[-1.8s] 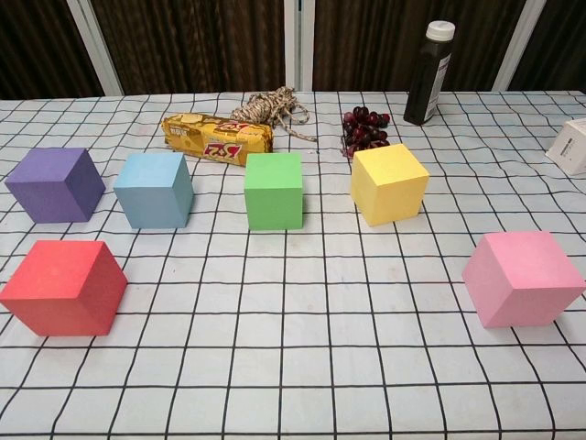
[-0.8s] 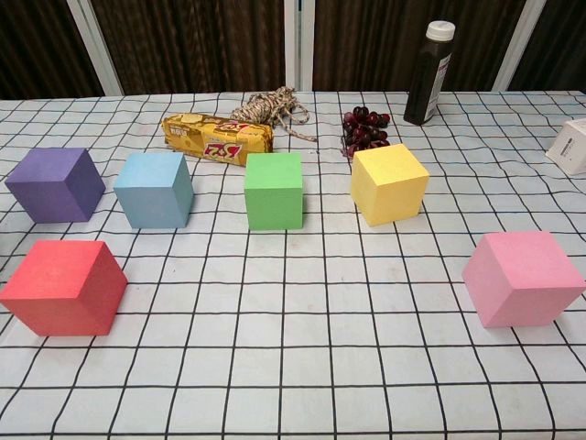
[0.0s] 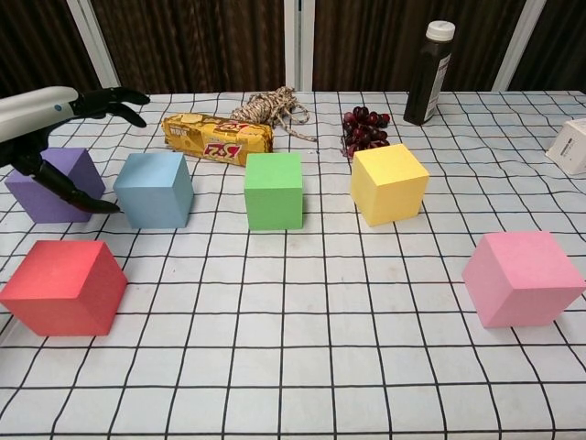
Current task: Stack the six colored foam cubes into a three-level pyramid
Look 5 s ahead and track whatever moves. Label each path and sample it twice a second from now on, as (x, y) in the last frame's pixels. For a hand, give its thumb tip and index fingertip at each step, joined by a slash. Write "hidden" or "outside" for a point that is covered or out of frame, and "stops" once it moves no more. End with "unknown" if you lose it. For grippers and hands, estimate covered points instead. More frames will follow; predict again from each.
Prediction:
blue foam cube: (155, 190) (155, 190) (152, 193) (168, 186) (196, 192) (212, 192) (217, 191) (219, 192) stops
left robot hand: (118, 209)/(145, 126) (130, 210)/(150, 141) (151, 214)/(157, 158) (171, 203)/(170, 149) (199, 209)/(198, 155) (216, 209)/(216, 156) (221, 207)/(221, 155) (224, 208)/(224, 156) (228, 210)/(227, 157) (228, 215)/(235, 155) (208, 202)/(222, 129)

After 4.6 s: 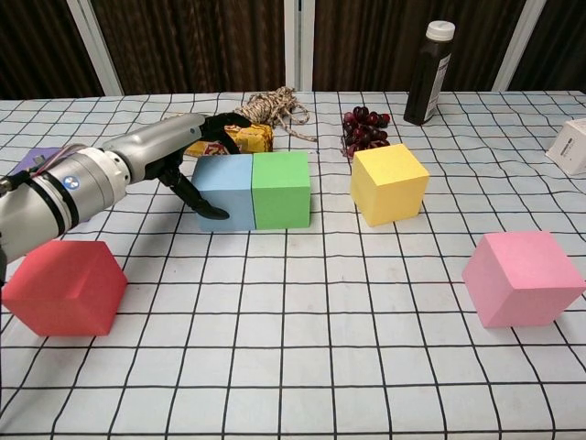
purple foam cube: (56, 185) (56, 185) (56, 185) (56, 185) (56, 185) (70, 182) (125, 182) (146, 186) (151, 189) (158, 193) (163, 193)
left robot hand: (228, 216)/(237, 155) (202, 199)/(219, 123) (94, 150)/(114, 68) (47, 177)/(68, 106) (43, 194)/(62, 140) (66, 187)/(67, 146) (121, 188)/(121, 145) (145, 193)/(143, 149) (151, 196)/(148, 152) (158, 200)/(154, 157) (164, 200)/(160, 157)

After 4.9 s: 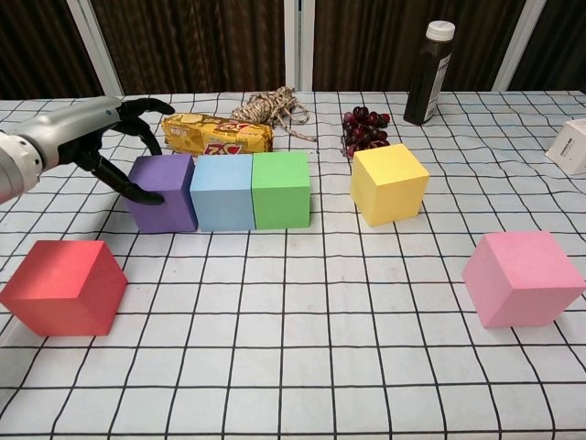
left robot hand: (163, 200)/(159, 157) (168, 200)/(163, 157) (171, 200)/(166, 158) (173, 201)/(168, 158) (173, 206)/(176, 157) (174, 208)/(181, 148) (177, 209)/(186, 142) (186, 212)/(194, 144) (188, 212)/(196, 145) (166, 203)/(178, 129) (131, 188)/(148, 106)

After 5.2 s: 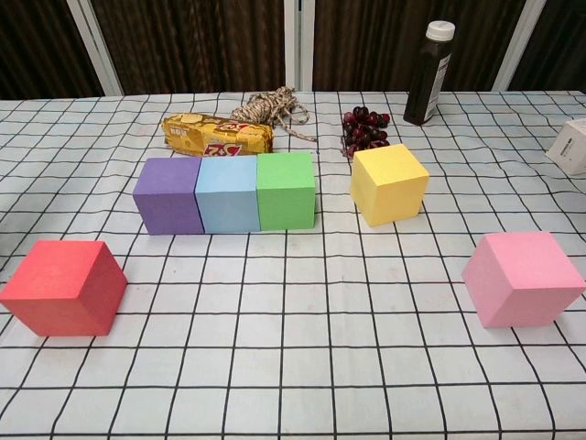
right robot hand: outside (444, 174)/(409, 71) (353, 190)/(327, 105) (318, 198)/(297, 128) (300, 199)/(287, 141) (297, 196)/(292, 151) (299, 197)/(294, 153) (295, 199)/(291, 154) (296, 205)/(282, 146) (299, 183)/(280, 102) (454, 177)/(416, 80)

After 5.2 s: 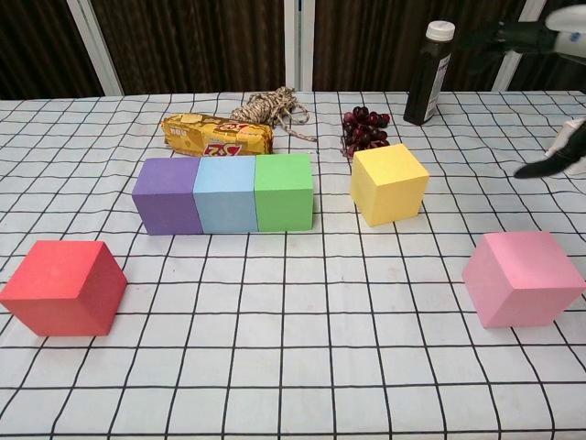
pink foam cube: (522, 279) (522, 279) (522, 279) (522, 279) (522, 265) (522, 199) (512, 67) (516, 48) (523, 58) (528, 64) (528, 73)
left robot hand: outside outside outside outside outside outside outside outside (30, 318)/(96, 207) (43, 320)/(87, 233) (55, 318)/(81, 242)
right robot hand: (516, 175)/(471, 71) (584, 255)/(572, 153) (581, 296)/(542, 192) (565, 308)/(521, 216) (549, 294)/(520, 219) (551, 227)/(528, 148) (540, 85)/(523, 25) (546, 64)/(531, 0) (555, 75)/(541, 0) (559, 84)/(547, 1) (557, 92)/(546, 11)

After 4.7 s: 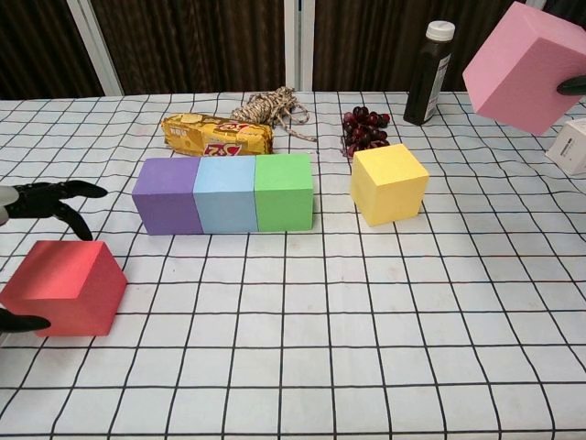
pink foam cube: (529, 69) (526, 75) (538, 61) (551, 48) (564, 46) (574, 52) (580, 57) (583, 61) (584, 63) (584, 66) (584, 70)
red foam cube: (66, 288) (66, 287) (54, 250) (74, 163) (122, 131) (157, 135) (173, 139) (178, 145) stops
left robot hand: (49, 324)/(90, 241) (59, 314)/(76, 243) (46, 276)/(59, 201) (66, 178)/(80, 113) (118, 142)/(127, 83) (159, 144)/(163, 90) (175, 149)/(177, 96) (180, 154)/(183, 102) stops
right robot hand: (558, 89)/(548, 6) (556, 94)/(546, 15) (568, 81)/(558, 0) (579, 66)/(569, 0) (584, 64)/(581, 0) (584, 71)/(584, 0) (584, 75)/(584, 0) (584, 79)/(584, 0) (584, 82)/(584, 1) (584, 85)/(584, 4) (584, 88)/(584, 8)

